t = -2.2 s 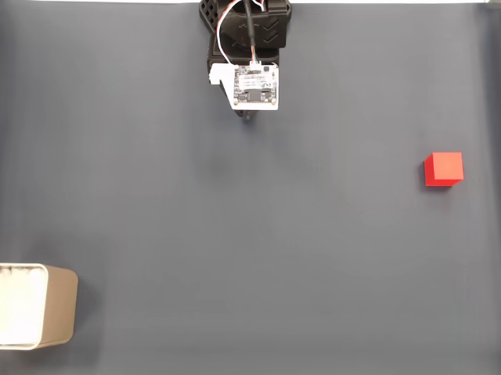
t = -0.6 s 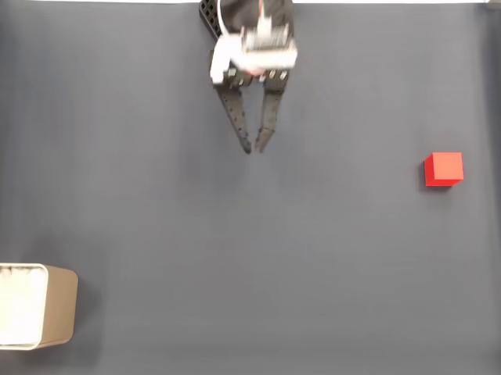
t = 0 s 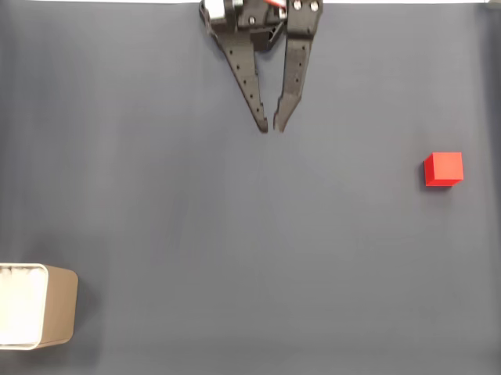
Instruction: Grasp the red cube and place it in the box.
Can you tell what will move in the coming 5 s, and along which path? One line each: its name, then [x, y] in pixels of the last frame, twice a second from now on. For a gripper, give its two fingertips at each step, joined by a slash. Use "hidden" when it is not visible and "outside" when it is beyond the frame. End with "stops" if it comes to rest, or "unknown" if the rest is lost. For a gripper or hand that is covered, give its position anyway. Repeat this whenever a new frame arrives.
black robot gripper: [265, 132]/[279, 131] [254, 144]/[265, 145] [297, 147]/[308, 147] [353, 134]/[363, 131] [393, 121]/[404, 116] [427, 114]/[439, 104] [426, 127]/[447, 107] [419, 135]/[446, 103] [421, 141]/[455, 97] [418, 149]/[457, 99] [415, 157]/[458, 106]

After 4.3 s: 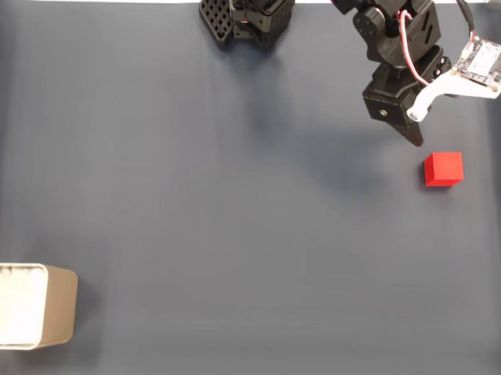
red cube: [444, 169] [444, 169] [444, 169] [444, 169] [444, 169] [444, 169] [445, 168] [447, 164] [448, 156] [452, 147] [454, 144]
black robot gripper: [420, 145]/[457, 96] [417, 154]/[458, 103] [414, 162]/[458, 110] [415, 172]/[460, 120] [419, 182]/[463, 131] [423, 190]/[467, 140] [429, 189]/[472, 140] [433, 182]/[476, 133] [432, 173]/[475, 125] [437, 164]/[476, 114] [437, 154]/[475, 103]

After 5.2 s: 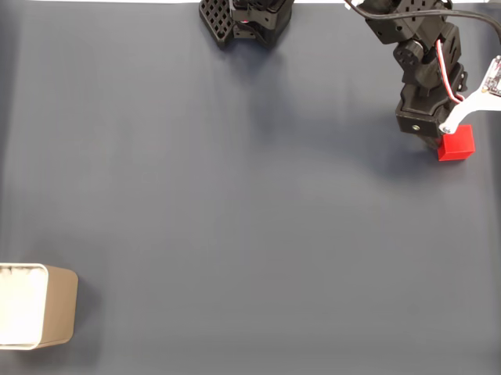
red cube: [455, 144] [459, 144] [463, 145] [464, 145] [463, 143] [461, 140] [459, 137] [457, 134] [456, 131] stops
black robot gripper: [436, 149]/[474, 98] [444, 159]/[479, 109] [452, 169]/[485, 120] [453, 176]/[486, 126] [451, 173]/[485, 123] [449, 163]/[482, 114] [447, 154]/[480, 106] [450, 151]/[482, 103] [454, 147]/[484, 99] [454, 145]/[484, 97] [445, 146]/[476, 102]

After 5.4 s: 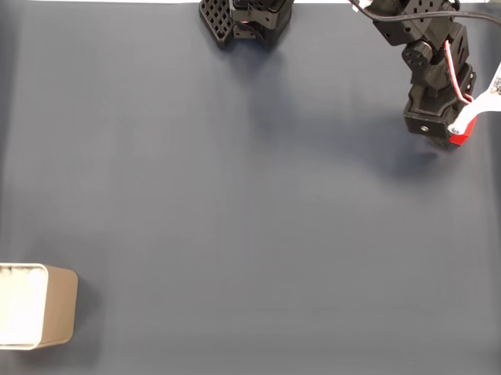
red cube: [456, 128] [456, 128] [453, 131] [451, 134] [447, 144] [421, 172] [381, 209] [310, 242] [219, 273] [151, 295] [99, 304]
black robot gripper: [447, 148]/[473, 109] [451, 149]/[464, 120] [450, 150]/[462, 123] [448, 151]/[461, 125] [441, 160]/[458, 134] [410, 187]/[435, 163] [364, 223]/[399, 200] [290, 253]/[332, 241] [197, 280]/[245, 284] [128, 298]/[176, 311] [77, 301]/[124, 320]

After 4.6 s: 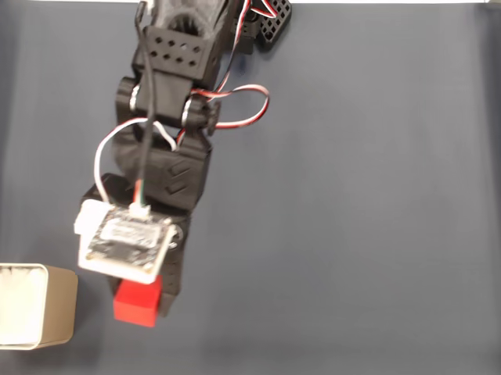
red cube: [139, 299] [89, 305] [42, 308] [9, 303] [1, 302] [0, 299] [1, 301] [2, 303] [10, 307] [19, 312] [22, 313]
black robot gripper: [116, 301]/[164, 316] [67, 301]/[114, 321] [23, 301]/[65, 326] [0, 302]/[25, 328] [0, 301]/[8, 329] [0, 300]/[2, 329] [0, 301]/[12, 332] [0, 302]/[22, 335] [0, 300]/[48, 333] [0, 299]/[73, 330] [45, 299]/[108, 318]

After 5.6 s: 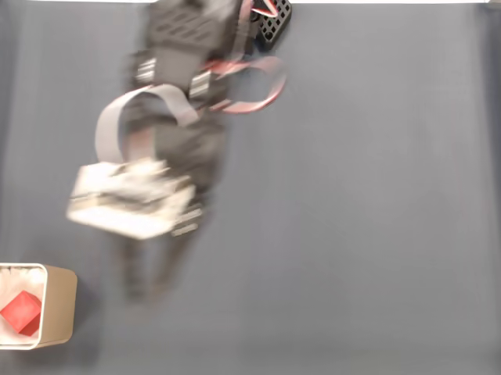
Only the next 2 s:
black robot gripper: [136, 301]/[155, 298] [252, 195]/[263, 195] [244, 135]/[251, 137] [243, 119]/[248, 121] [243, 118]/[248, 120]

